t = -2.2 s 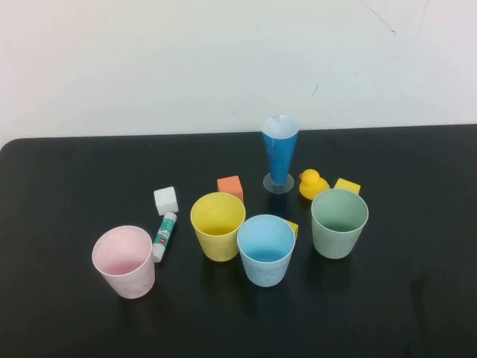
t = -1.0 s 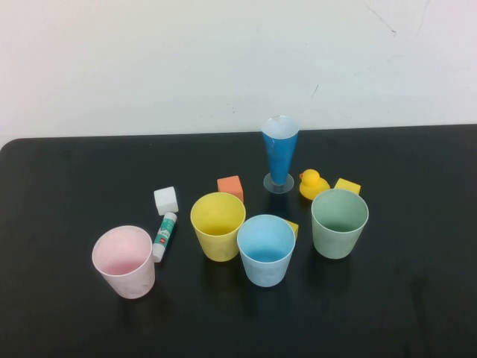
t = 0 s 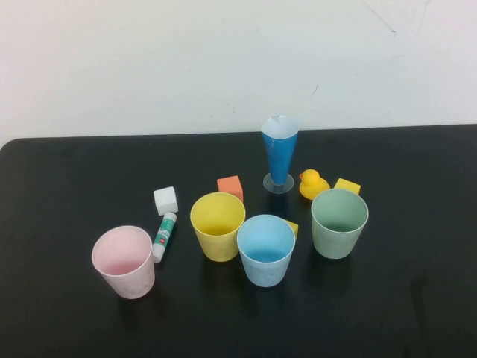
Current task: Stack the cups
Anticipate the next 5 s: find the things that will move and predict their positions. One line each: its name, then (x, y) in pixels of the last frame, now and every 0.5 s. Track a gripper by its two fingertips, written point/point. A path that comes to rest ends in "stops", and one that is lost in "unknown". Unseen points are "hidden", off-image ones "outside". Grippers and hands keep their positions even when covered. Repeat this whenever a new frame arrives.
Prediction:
pink cup: (125, 262) (125, 262) (125, 262) (125, 262) (128, 263) (146, 222) (178, 165) (206, 193) (219, 214) stops
robot's left gripper: outside outside outside (74, 198)/(103, 197) (111, 235)/(135, 233) (138, 223)/(139, 222) (199, 134)/(200, 134) (200, 159)/(208, 161) (181, 89)/(185, 91) outside outside
robot's right gripper: outside outside outside outside outside outside outside outside outside (476, 258)/(476, 258) (385, 211)/(385, 211)

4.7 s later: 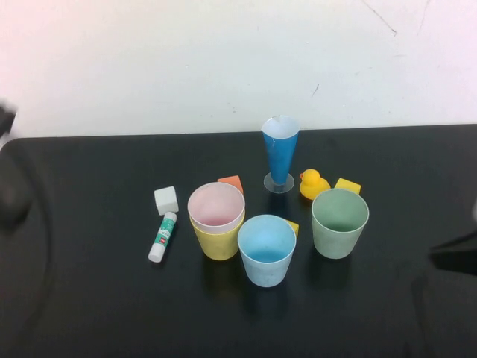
green cup: (339, 223) (339, 223) (339, 223) (339, 223) (341, 227) (300, 166) (288, 196) (275, 226) (265, 224) (257, 175) (250, 126)
light blue cup: (266, 250) (266, 250) (266, 250) (266, 250) (266, 250) (266, 250) (266, 251) (267, 252) (263, 232) (254, 183) (244, 133)
robot's right gripper: (435, 257)/(435, 257) (377, 175)/(378, 174) (360, 182)/(370, 158) (341, 212)/(351, 192) (342, 207)/(343, 206) (301, 140)/(301, 139) (269, 190)/(269, 188) (261, 208)/(265, 189) (264, 245)/(268, 227) (281, 222)/(282, 219) (245, 117)/(246, 113)

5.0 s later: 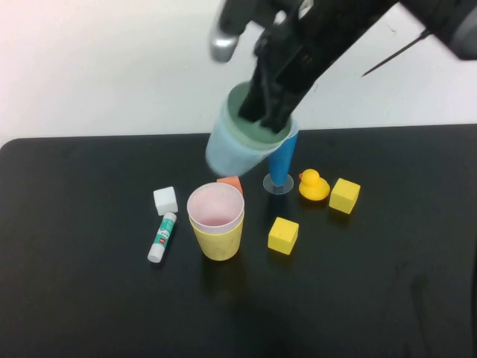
green cup: (250, 126) (234, 159) (219, 191) (213, 204) stops
light blue cup: (244, 133) (232, 166) (219, 198) (214, 211) stops
robot's right gripper: (245, 117)/(246, 113) (230, 169)/(231, 166) (226, 174)/(231, 162) outside outside outside outside outside outside outside outside

